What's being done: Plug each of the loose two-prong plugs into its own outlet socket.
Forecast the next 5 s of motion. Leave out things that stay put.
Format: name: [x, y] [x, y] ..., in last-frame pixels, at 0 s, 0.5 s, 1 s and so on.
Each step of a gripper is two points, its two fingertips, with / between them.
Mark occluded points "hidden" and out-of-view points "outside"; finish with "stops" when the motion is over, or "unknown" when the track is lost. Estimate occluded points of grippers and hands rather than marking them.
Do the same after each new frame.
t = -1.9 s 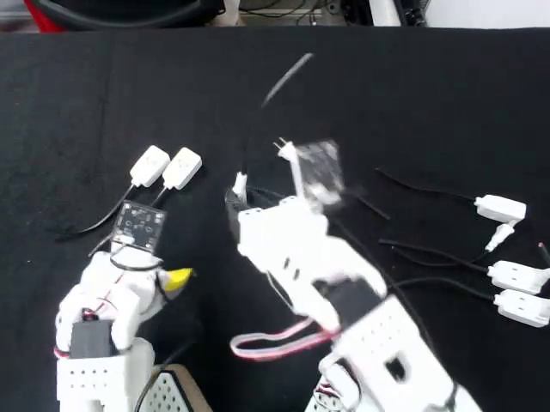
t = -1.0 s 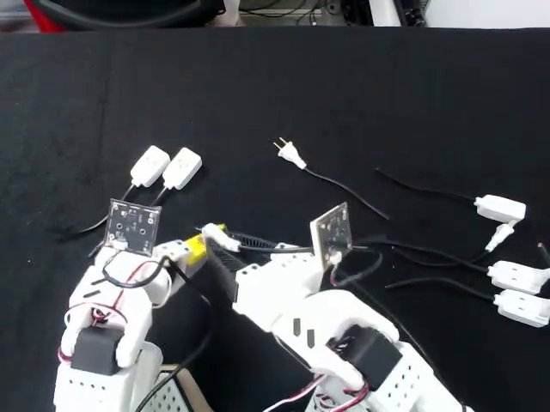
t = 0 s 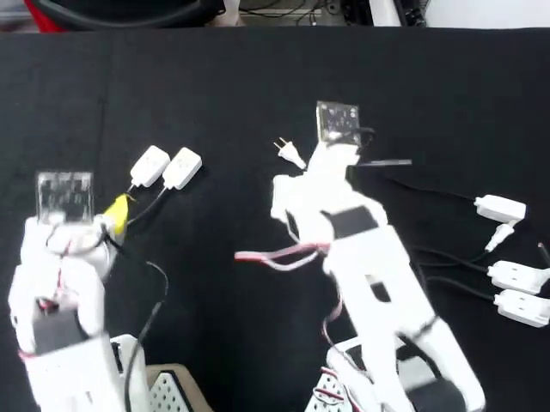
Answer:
white outlet socket with black cord: [182, 168] [182, 168] [182, 168] [182, 168] [182, 167] [182, 169] [174, 168] [163, 167] [161, 171] [171, 186] [176, 194]
left gripper: [125, 195]/[87, 202] [145, 198]/[120, 182] [163, 187]/[143, 171] [170, 189]/[151, 170] [173, 189]/[156, 169] [162, 183]/[154, 165] [151, 182]/[144, 162] [139, 182]/[134, 160] [142, 188]/[137, 164] [167, 203]/[162, 177] [186, 210]/[180, 184]

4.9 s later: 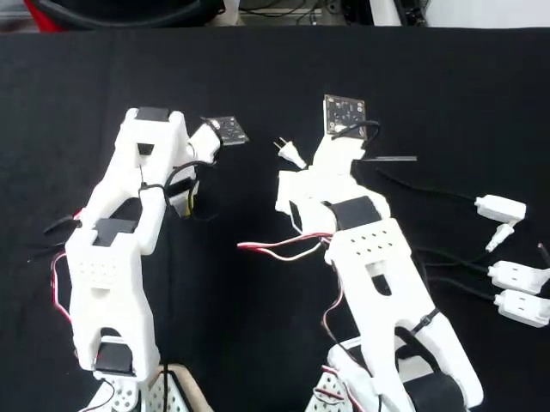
white outlet socket with black cord: [179, 197] [167, 179] [158, 175] [156, 173] [186, 186] [215, 198] [231, 221] [228, 258] [226, 285] [230, 276] hidden
left gripper: [187, 215]/[181, 188] [180, 192]/[173, 167] [167, 185]/[160, 164] [165, 185]/[158, 163] [194, 198]/[189, 176] [223, 212]/[220, 188] [240, 236]/[237, 210] [240, 274]/[234, 247] [238, 302]/[230, 274] [231, 295]/[224, 268] [231, 309]/[222, 274]
right gripper: [308, 192]/[320, 180] [308, 192]/[320, 180] [308, 192]/[320, 180] [308, 192]/[320, 180] [332, 190]/[344, 178] [357, 188]/[369, 176] [374, 186]/[386, 174] [380, 186]/[393, 174] [385, 185]/[398, 174] stops

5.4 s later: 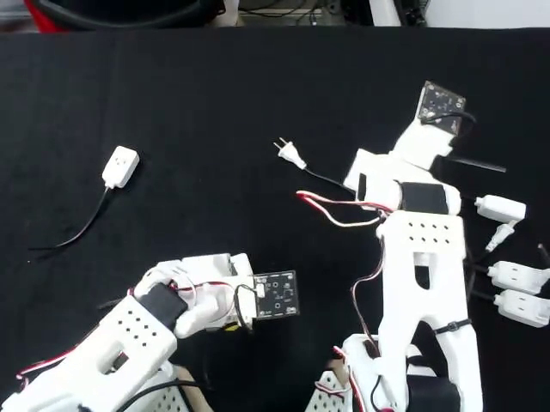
white outlet socket with black cord: [230, 268] [229, 268] [227, 268] [225, 266] [221, 264] [219, 261] [218, 258] [217, 254] [218, 254] [225, 255] [252, 253]
left gripper: [235, 329]/[225, 290] [239, 315]/[228, 277] [242, 302]/[231, 264] [237, 289]/[226, 256] [227, 276]/[217, 251] [222, 272]/[212, 248] [222, 274]/[210, 246] [221, 275]/[208, 244] [219, 274]/[208, 244] [224, 270]/[217, 245] [261, 267]/[249, 241]

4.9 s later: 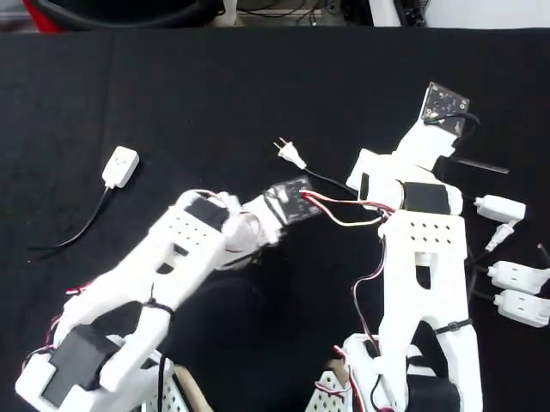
white outlet socket with black cord: [247, 253] [275, 252] [274, 249] [274, 249] [274, 249] [275, 253] stops
left gripper: [257, 264]/[245, 241] [278, 279]/[266, 241] [259, 258]/[238, 232] [215, 253]/[183, 236] [197, 258]/[165, 244] [197, 260]/[165, 246] [197, 263]/[165, 247] [197, 266]/[166, 249] [197, 268]/[166, 251] stops
right gripper: [389, 187]/[402, 176] [401, 189]/[414, 178] [391, 193]/[403, 181] [324, 226]/[334, 213] [297, 240]/[307, 227] [292, 247]/[301, 233] [291, 252]/[301, 238] [292, 255]/[302, 242] [293, 258]/[303, 245] [295, 258]/[304, 245] [298, 260]/[307, 247]

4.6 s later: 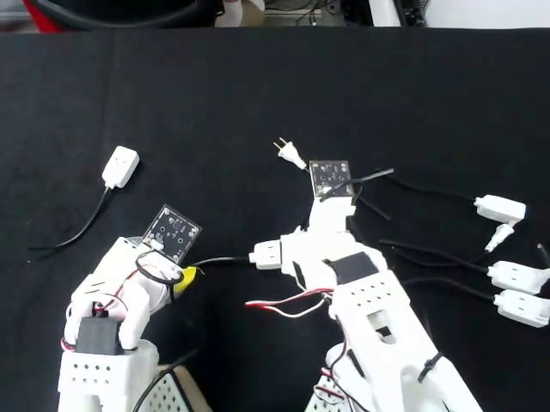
white outlet socket with black cord: [275, 254] [279, 257] [337, 257] [428, 270] hidden hidden [472, 282] [470, 282] stops
white outlet socket with black cord: [501, 209] [501, 209] [501, 209] [508, 200] [514, 194] stops
white two-prong plug with black cord: [500, 235] [500, 235] [502, 236] [529, 223] [546, 213] stops
white outlet socket with inserted plug: [517, 276] [517, 276] [517, 276] [526, 276] [531, 277] [530, 278] stops
left gripper: [197, 268]/[166, 251] [194, 270]/[163, 252] [190, 271]/[159, 253] [189, 274]/[157, 255] [187, 277]/[155, 257] [185, 278]/[152, 259] [181, 294]/[145, 269] [175, 299]/[142, 272] stops
right gripper: [295, 258]/[304, 245] [298, 261]/[308, 247] [356, 262]/[366, 249] [445, 277]/[458, 261] [459, 279]/[476, 264] [426, 268]/[447, 254] [334, 227]/[357, 214] [305, 190]/[327, 181] [298, 171]/[319, 161] [298, 169]/[318, 159] [298, 168]/[317, 157]

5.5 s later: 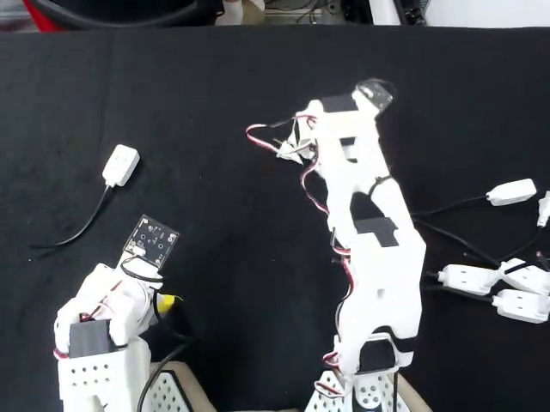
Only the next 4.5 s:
right gripper: [298, 167]/[315, 154] [292, 164]/[310, 153] [293, 171]/[310, 158] [297, 165]/[315, 153] [295, 166]/[312, 152] [296, 170]/[310, 154] [297, 172]/[308, 159] [287, 185]/[298, 173] [277, 199]/[287, 186] [269, 210]/[279, 197]

